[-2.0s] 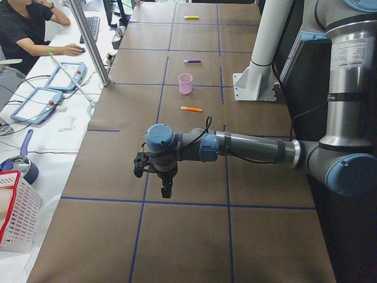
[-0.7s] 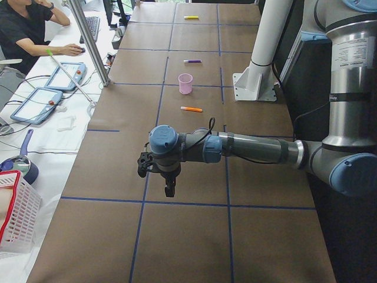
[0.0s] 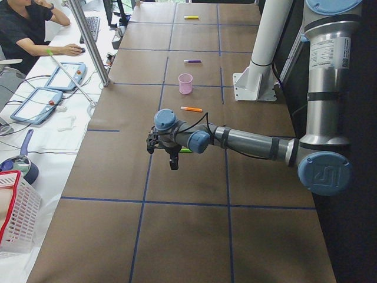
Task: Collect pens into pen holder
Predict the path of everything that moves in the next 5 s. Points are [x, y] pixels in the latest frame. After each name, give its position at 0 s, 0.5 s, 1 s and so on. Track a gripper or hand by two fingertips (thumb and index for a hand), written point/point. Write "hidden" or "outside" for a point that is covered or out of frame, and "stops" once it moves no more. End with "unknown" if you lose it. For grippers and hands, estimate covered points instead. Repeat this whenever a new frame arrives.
green marker pen: [180, 151] [180, 151] [180, 151] [180, 151] [180, 151] [180, 151] [180, 126] [179, 100] [180, 84] [182, 75] [183, 69]
hand on the left: [38, 3]/[34, 1] [35, 6]/[32, 3] [34, 10]/[32, 6] [34, 17]/[31, 14] [33, 27]/[29, 24] [32, 36]/[27, 35] stops
hand on the right: [78, 47]/[83, 48] [74, 45]/[79, 46] [72, 43]/[76, 41] [65, 38]/[68, 36] [56, 33]/[56, 30] [47, 27]/[44, 25] stops
robot's left gripper: [176, 168]/[177, 151] [177, 157]/[178, 142] [179, 155]/[180, 142] [181, 156]/[182, 144] [181, 156]/[181, 146] [181, 153]/[181, 150] [180, 142]/[180, 140] [177, 106]/[178, 103] [182, 78]/[182, 76] [182, 67]/[183, 65] [183, 70]/[184, 69]

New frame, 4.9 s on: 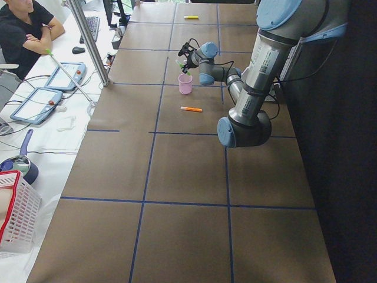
green marker pen: [183, 68] [184, 76] [186, 84] stops
robot's left gripper: [183, 70]/[184, 68] [182, 71]/[184, 70] [180, 74]/[184, 68] [177, 75]/[184, 64] [172, 81]/[178, 71] [172, 90]/[176, 80] [172, 89]/[177, 79] stops
robot's right gripper: [191, 2]/outside [191, 2]/outside [191, 2]/outside [191, 3]/outside [191, 10]/[191, 5] [193, 14]/[193, 10] [190, 16]/[191, 12] [189, 19]/[189, 14] [189, 20]/[189, 15] [190, 20]/[190, 16] [190, 20]/[190, 18]

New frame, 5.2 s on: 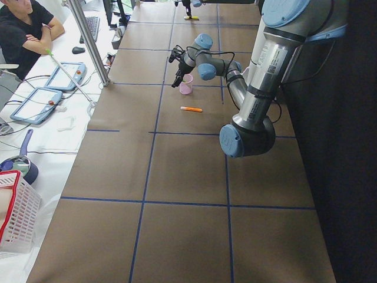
yellow marker pen: [191, 17] [184, 17] [177, 17] [172, 23] [173, 42] [179, 52] [183, 60] [181, 63] hidden hidden hidden
robot's left gripper: [173, 87]/[177, 76] [173, 87]/[177, 76] [174, 87]/[178, 76] [177, 89]/[180, 78] [179, 94]/[182, 83] [182, 99]/[185, 88] [182, 101]/[184, 90] [182, 100]/[185, 90] [182, 101]/[185, 91] [185, 110]/[187, 99] [187, 112]/[189, 103]
robot's right gripper: [190, 20]/[190, 19] [182, 15]/[182, 14] [174, 13]/[173, 12] [170, 23]/[169, 23] [170, 42]/[170, 42] [178, 56]/[178, 56] [182, 62]/[182, 61] [179, 66]/[179, 65] [183, 67]/[181, 63] [182, 60]/[181, 58] [177, 51]/[177, 47]

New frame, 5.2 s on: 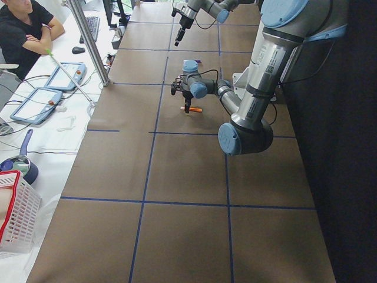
orange marker pen: [191, 109] [190, 103] [188, 97] [186, 87] [183, 72] [182, 70] [182, 70] [184, 77] [185, 83] stops
robot's left gripper: [188, 113]/[189, 105] [188, 112]/[189, 109] [188, 108]/[188, 106] [183, 88]/[183, 86] [180, 70]/[181, 68] [180, 66]/[181, 64] [178, 69]/[179, 67] [180, 72]/[181, 69] [180, 70]/[185, 61] [176, 66]/[182, 53] [173, 78]/[178, 66]
robot's right gripper: [175, 45]/[176, 41] [174, 40]/[175, 37] [173, 38]/[175, 35] [174, 34]/[175, 31] [173, 33]/[175, 29] [173, 32]/[175, 29] [173, 33]/[175, 29] [173, 33]/[175, 30] [175, 35]/[177, 32] [176, 46]/[179, 41] [181, 55]/[183, 49]

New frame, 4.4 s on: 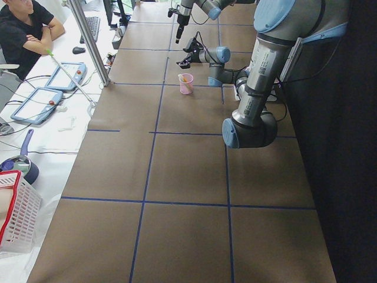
robot's left gripper: [177, 64]/[183, 52] [173, 76]/[179, 63] [174, 84]/[178, 71] [174, 84]/[179, 72] [174, 84]/[179, 72] [174, 84]/[179, 72] [175, 87]/[179, 75] [175, 86]/[180, 74] [176, 90]/[180, 77] [176, 97]/[179, 84] [176, 98]/[179, 85]
robot's right gripper: [177, 44]/[179, 39] [179, 54]/[181, 48] [185, 58]/[186, 51] [188, 63]/[189, 57] [191, 64]/[191, 60] [191, 62]/[191, 61] [190, 59]/[190, 58] [188, 58]/[188, 57] [186, 59]/[186, 58] [189, 60]/[189, 59] [186, 64]/[186, 62]

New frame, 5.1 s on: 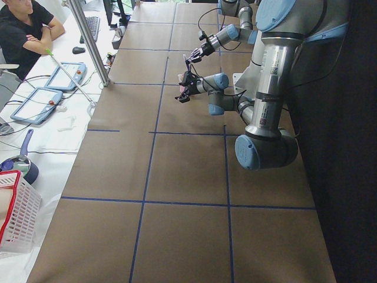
purple marker pen: [187, 62] [186, 72] [186, 81] stops
robot's left gripper: [176, 98]/[179, 85] [176, 99]/[179, 86] [176, 99]/[179, 86] [176, 101]/[179, 89] [171, 117]/[174, 104] [153, 136]/[158, 123] [141, 163]/[150, 148] [149, 188]/[158, 169] [173, 214]/[179, 192] [177, 217]/[180, 194] [175, 209]/[179, 187]
robot's right gripper: [186, 64]/[186, 63] [184, 66]/[184, 65] [183, 68]/[183, 65] [185, 67]/[184, 61] [177, 59]/[177, 53] [168, 42]/[168, 36] [169, 19]/[169, 14] [174, 5]/[175, 1] [181, 1]/outside [189, 2]/outside [191, 4]/outside

